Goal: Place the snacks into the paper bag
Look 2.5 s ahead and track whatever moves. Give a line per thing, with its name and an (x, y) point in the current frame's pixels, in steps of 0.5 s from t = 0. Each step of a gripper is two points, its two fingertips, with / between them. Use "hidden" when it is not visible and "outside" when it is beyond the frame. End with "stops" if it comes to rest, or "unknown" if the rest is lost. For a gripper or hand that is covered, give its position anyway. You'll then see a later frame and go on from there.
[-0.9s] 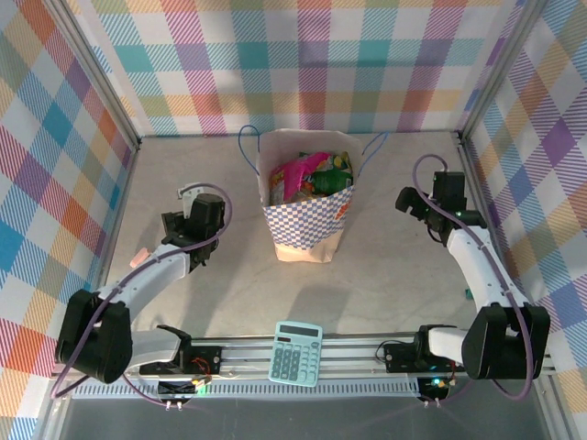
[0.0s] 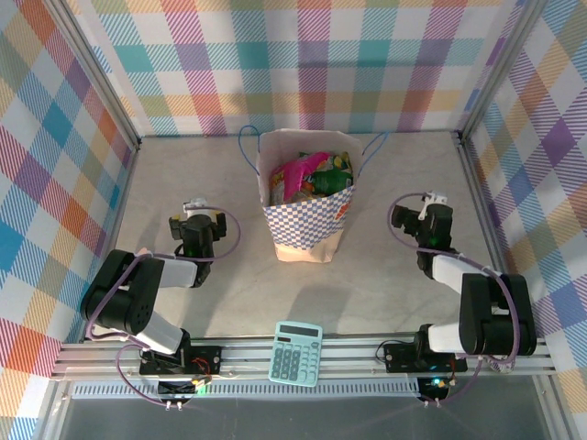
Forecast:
robot's right gripper: (402, 208)/(433, 214) (389, 212)/(419, 213) stops

